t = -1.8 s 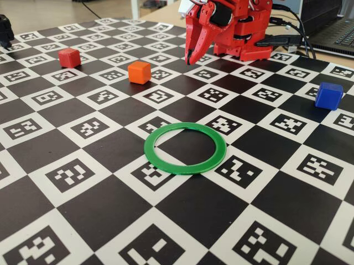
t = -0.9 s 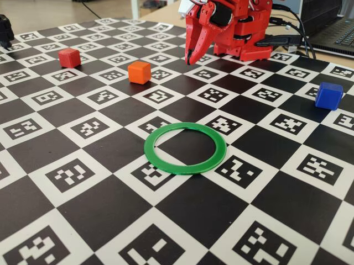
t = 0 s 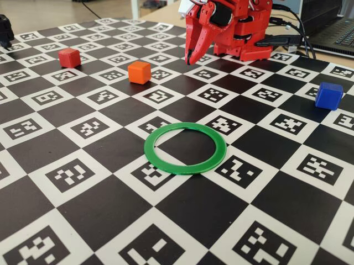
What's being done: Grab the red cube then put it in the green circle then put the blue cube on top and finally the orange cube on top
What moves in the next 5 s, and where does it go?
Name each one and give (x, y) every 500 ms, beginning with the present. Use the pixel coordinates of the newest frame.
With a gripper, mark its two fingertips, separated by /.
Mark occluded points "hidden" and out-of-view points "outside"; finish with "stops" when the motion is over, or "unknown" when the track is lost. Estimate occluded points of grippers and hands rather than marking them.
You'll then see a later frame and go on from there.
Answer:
red robot gripper: (191, 64)/(188, 64) (191, 64)/(188, 64) (191, 64)/(188, 64) (191, 64)/(188, 64) (191, 64)/(188, 64) (191, 64)/(188, 64) outside outside outside outside (60, 35)/(84, 29)

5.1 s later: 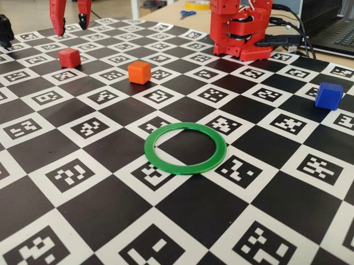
red cube: (70, 58) (70, 58) (70, 58) (70, 58) (71, 58) (74, 58) (85, 48) (101, 32) (128, 25) (169, 37) (192, 62)
red robot gripper: (60, 35)/(84, 29) (61, 59)/(84, 49) (59, 61)/(81, 51) (56, 63)/(78, 54) (63, 65)/(78, 56) (68, 66)/(80, 57) (78, 56)/(91, 47) (93, 40)/(107, 29) (119, 34)/(135, 22) (159, 47)/(176, 33) (180, 73)/(201, 58)

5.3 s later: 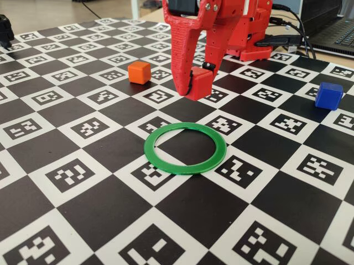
red cube: (197, 83) (198, 107) (190, 123) (184, 131) (184, 132) stops
red robot gripper: (184, 95)/(207, 81) (183, 120)/(208, 103) (175, 137)/(201, 119) (169, 144)/(195, 126) (169, 145)/(195, 127) (169, 147)/(195, 128) (163, 151)/(196, 129) (154, 152)/(198, 129) (150, 134)/(197, 115) (153, 93)/(200, 84) (193, 64)/(227, 55)

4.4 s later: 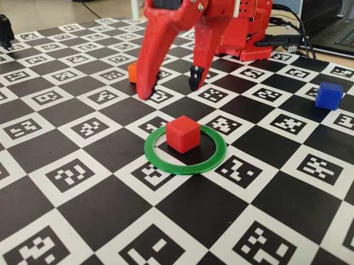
red robot gripper: (145, 99)/(194, 90) (185, 70)/(221, 61) (225, 40)/(249, 32) (260, 42)/(274, 32) (292, 65)/(299, 52) (324, 87)/(323, 72) (341, 89)/(337, 75) (340, 99)/(336, 84) (335, 108)/(332, 90) (335, 109)/(332, 92) (334, 110)/(332, 94)

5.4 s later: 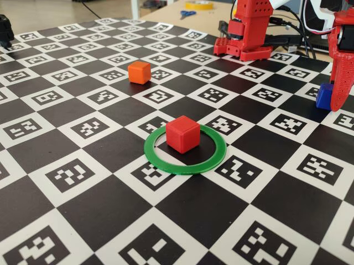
blue cube: (329, 97) (321, 73) (312, 49) (285, 48) (254, 51) (215, 70) (191, 93) (190, 103) (187, 105) (183, 109) (182, 110)
red robot gripper: (334, 111)/(332, 95) (326, 88)/(324, 72) (317, 64)/(317, 49) (286, 63)/(294, 47) (249, 66)/(267, 50) (204, 86)/(230, 70) (177, 110)/(206, 95) (176, 120)/(204, 105) (174, 122)/(202, 108) (166, 125)/(199, 111) (153, 124)/(202, 110)

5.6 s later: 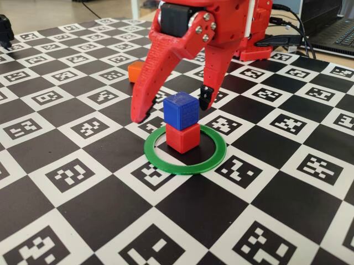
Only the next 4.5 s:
red robot gripper: (137, 123)/(204, 109) outside outside outside outside (150, 35)/(173, 28) (124, 46)/(154, 42) (117, 60)/(150, 53) (116, 70)/(150, 60) (116, 80)/(150, 68)

